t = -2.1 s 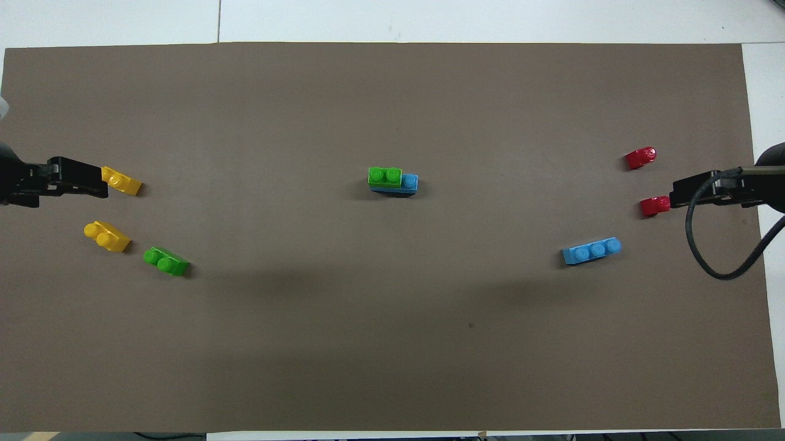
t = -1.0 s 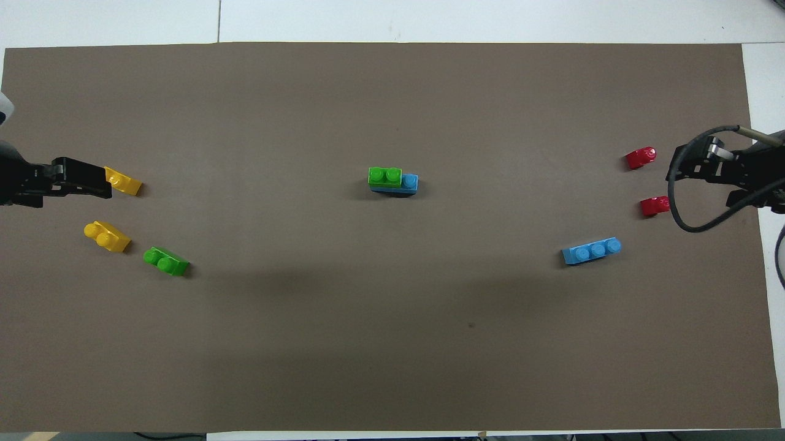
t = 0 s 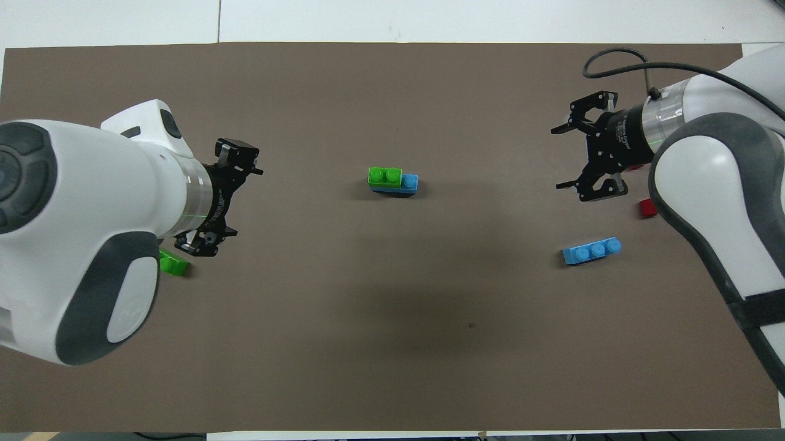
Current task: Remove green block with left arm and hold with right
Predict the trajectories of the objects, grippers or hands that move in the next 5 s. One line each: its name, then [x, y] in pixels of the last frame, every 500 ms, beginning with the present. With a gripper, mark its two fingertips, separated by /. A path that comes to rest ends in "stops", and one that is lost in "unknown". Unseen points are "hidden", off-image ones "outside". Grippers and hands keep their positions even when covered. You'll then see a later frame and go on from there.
green block: [385, 178] [385, 178] [385, 178] [385, 178] [385, 178] [385, 178] [385, 178] [385, 178] [385, 180] [384, 180] [367, 178]
robot's left gripper: [253, 170]/[229, 226] [324, 174]/[317, 227] [369, 163]/[370, 211] [375, 157]/[379, 203] [375, 154]/[380, 200] [376, 159]/[381, 203] [375, 162]/[381, 205] [376, 161]/[381, 205] [375, 162]/[381, 205] [374, 171]/[376, 189] [368, 168]/[371, 185]
robot's right gripper: [561, 184]/[556, 133] [501, 176]/[503, 130] [465, 175]/[469, 131] [438, 182]/[442, 140] [422, 191]/[426, 152] [410, 202]/[414, 159] [411, 203]/[414, 161] [411, 198]/[413, 165] [411, 189]/[411, 174] stops

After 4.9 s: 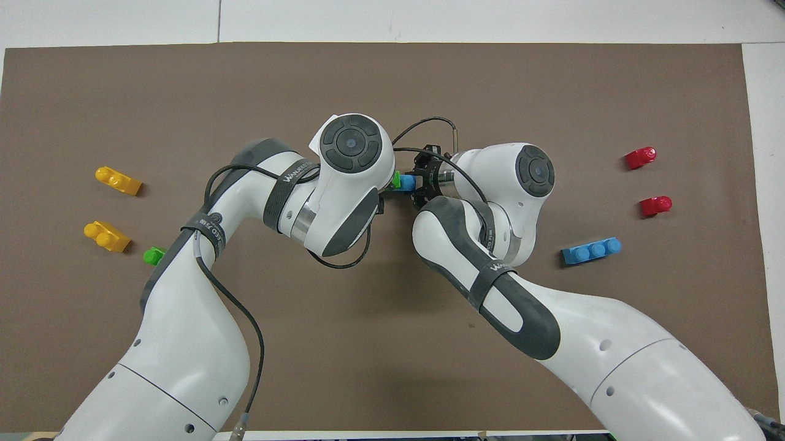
green block: [383, 180] [324, 171] [232, 172] [183, 187] stops
long blue block: [392, 183] [393, 183] [424, 164] [507, 150] [556, 157] [584, 175] [581, 189] stops
robot's left gripper: [373, 172]/[375, 188] [321, 154]/[323, 173] [225, 158]/[218, 175] [180, 174]/[170, 188] [179, 181]/[169, 194] [180, 180]/[170, 193] [178, 179]/[167, 195] [177, 167]/[151, 203] [159, 152]/[122, 186] [126, 151]/[69, 168] [101, 174]/[34, 184]
robot's right gripper: [409, 190]/[409, 174] [409, 190]/[410, 175] [438, 172]/[436, 156] [521, 151]/[515, 135] [596, 170]/[591, 154] [598, 187]/[594, 172] [596, 193]/[592, 178] [610, 198]/[599, 157] [658, 185]/[645, 136] [745, 186]/[702, 146] [772, 207]/[704, 200]

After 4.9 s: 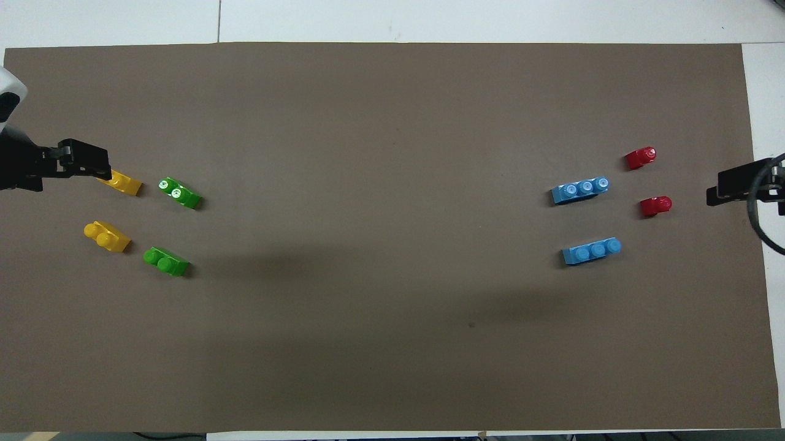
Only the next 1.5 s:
robot's right gripper: [779, 206]/[712, 198] [732, 205]/[663, 205] [738, 205]/[669, 206] [738, 206]/[669, 206]

